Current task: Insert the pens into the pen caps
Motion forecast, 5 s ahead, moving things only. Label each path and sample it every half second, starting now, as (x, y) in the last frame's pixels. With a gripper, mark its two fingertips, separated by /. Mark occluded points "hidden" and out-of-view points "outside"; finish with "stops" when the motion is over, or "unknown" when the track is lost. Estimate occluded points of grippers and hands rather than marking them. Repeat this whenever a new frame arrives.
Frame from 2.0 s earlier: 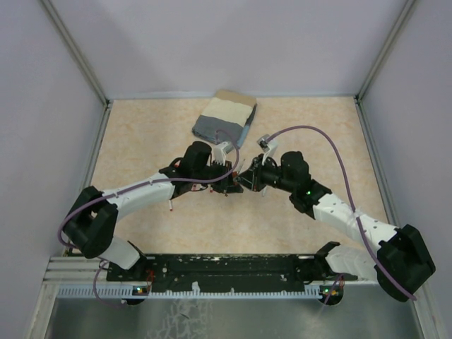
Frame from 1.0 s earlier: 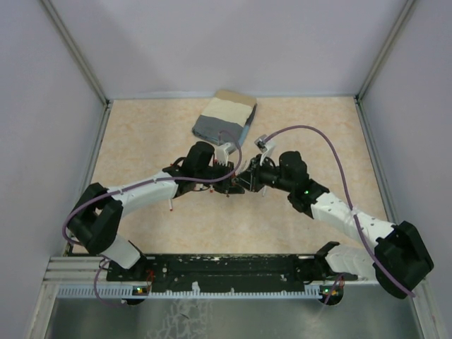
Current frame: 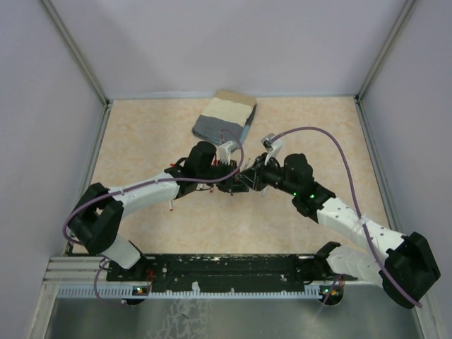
brown pen cap: (238, 174) (238, 173) (239, 172) (239, 171) (250, 165) (262, 150) (257, 144) (252, 147) (251, 150) (250, 150) (247, 150)
robot's right gripper: (237, 174)/(238, 173) (239, 174)/(240, 173) (237, 175)/(239, 174) (237, 174)/(238, 174) (245, 170)/(246, 169) (258, 152)/(259, 152) (253, 143)/(254, 143) (250, 144)/(250, 145) (249, 147)/(250, 147) (247, 148)/(248, 148) (245, 148)/(246, 148)

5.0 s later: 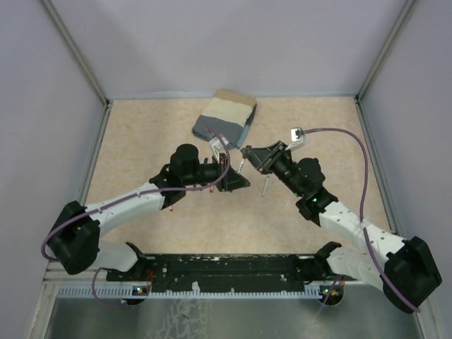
white pen with brown tip: (241, 165) (240, 162) (237, 157) (235, 162) (233, 156) (226, 147) (226, 147) (229, 151) (231, 152) (234, 160) (235, 156)
brown pen cap: (246, 150) (246, 147) (243, 141) (241, 146) (238, 140) (228, 133) (228, 134) (232, 137) (234, 139) (237, 149) (239, 146)
robot's left gripper: (249, 181)/(249, 182) (249, 177)/(249, 177) (246, 170)/(247, 171) (245, 174)/(245, 175) (244, 168)/(244, 169) (240, 157)/(241, 158) (241, 157)/(241, 158) (245, 165)/(245, 166) (246, 167)/(246, 169) (246, 171)/(246, 172) (247, 172)/(247, 174)
robot's right gripper: (244, 149)/(244, 149) (241, 147)/(242, 147) (236, 143)/(237, 143) (234, 150)/(235, 150) (232, 142)/(233, 142) (233, 155)/(238, 153) (241, 154)/(249, 149) (232, 132)/(243, 125) (228, 134)/(229, 133) (229, 143)/(230, 143) (237, 141)/(238, 140)

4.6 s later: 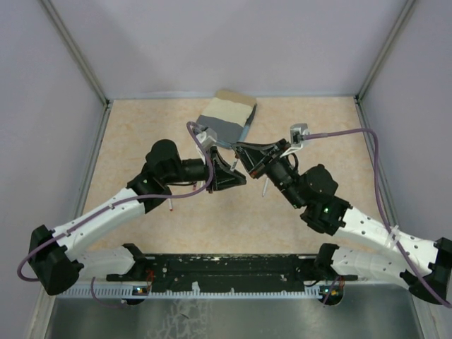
white pen with brown tip: (234, 163) (235, 154) (235, 145) (233, 154) hidden hidden hidden hidden (222, 176) stops
brown pen cap: (238, 153) (239, 143) (240, 133) (237, 144) hidden hidden hidden hidden (226, 163) stops
black pen cap: hidden hidden (220, 183) (220, 183) (220, 183) (220, 183) (220, 183) (219, 187) (219, 192) stops
robot's left gripper: (246, 176)/(246, 177) (247, 169)/(248, 170) (242, 159)/(243, 160) (231, 173)/(233, 173) (227, 174)/(228, 175) (218, 172)/(220, 172) (219, 178)/(221, 178) (221, 182)/(223, 182) (220, 190)/(221, 190) (223, 183)/(224, 183) (222, 185)/(226, 186)
robot's right gripper: (231, 147)/(232, 147) (239, 139)/(242, 138) (259, 148)/(268, 146) (257, 175)/(266, 175) (256, 185)/(265, 185) (253, 187)/(261, 187) (251, 190)/(259, 189) stops

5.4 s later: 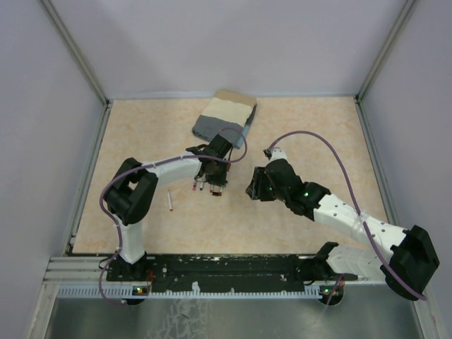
white pen with red tip: (169, 201) (169, 201) (169, 201) (169, 201) (169, 201) (169, 201) (169, 201) (170, 200) (174, 195) (198, 173) (216, 173)
robot's left gripper: (222, 185)/(224, 185) (222, 185)/(226, 185) (222, 185)/(224, 185) (221, 180)/(226, 181) (214, 170)/(220, 171) (185, 173)/(193, 173) (164, 195)/(174, 192) (167, 201)/(172, 199) (172, 198)/(172, 198) (203, 175)/(203, 175) (222, 174)/(222, 174)
robot's right gripper: (247, 190)/(255, 190) (248, 190)/(256, 190) (247, 190)/(255, 190) (247, 191)/(255, 191) (247, 193)/(255, 192) (247, 193)/(255, 193) (245, 195)/(253, 194) (245, 196)/(253, 195) (245, 195)/(253, 195) (222, 179)/(233, 178) (215, 175)/(224, 175)

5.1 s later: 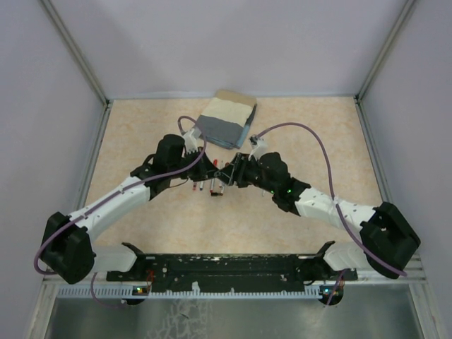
white pen with red tip: (220, 173) (222, 170) (222, 168) (225, 170) (235, 177) (242, 179) (246, 182) (250, 184) stops
robot's left gripper: (222, 173)/(222, 173) (222, 169)/(222, 169) (223, 169)/(223, 169) (221, 167)/(224, 167) (184, 157)/(194, 154) (172, 147)/(186, 152) (174, 145)/(182, 155) (176, 158)/(180, 168) (175, 159)/(178, 167) (176, 162)/(177, 168) (178, 166)/(178, 166)
robot's right gripper: (215, 174)/(223, 174) (220, 178)/(228, 178) (216, 179)/(221, 179) (218, 175)/(218, 175) (230, 185)/(231, 185) (239, 190)/(240, 190) (244, 191)/(245, 191) (248, 194)/(249, 194) stops

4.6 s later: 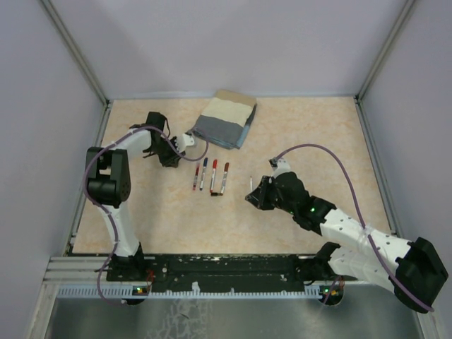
white pen with red tip: (251, 186) (251, 184) (247, 176) (237, 170) (228, 165) (225, 163) (225, 161) (226, 159) (227, 158) (228, 156) (230, 150)
red pen cap: hidden hidden (208, 149) (213, 146) (219, 143) (221, 142) (221, 142) (223, 143) (225, 144) (226, 143) (229, 136)
robot's left gripper: (176, 163)/(177, 167) (178, 166)/(179, 167) (205, 148)/(205, 148) (218, 141)/(218, 141) (217, 134)/(218, 134) (219, 133)/(219, 133) (219, 133)/(219, 133) (221, 134)/(222, 134) (224, 137)/(224, 137) (226, 136)/(226, 136) (229, 138)/(231, 139)
robot's right gripper: (248, 197)/(249, 197) (248, 196)/(249, 196) (244, 185)/(245, 185) (231, 177)/(231, 177) (223, 174)/(223, 173) (219, 171)/(220, 171) (221, 171)/(221, 170) (221, 169)/(222, 168) (221, 167)/(222, 167) (224, 164)/(225, 163) (226, 162)/(226, 162)

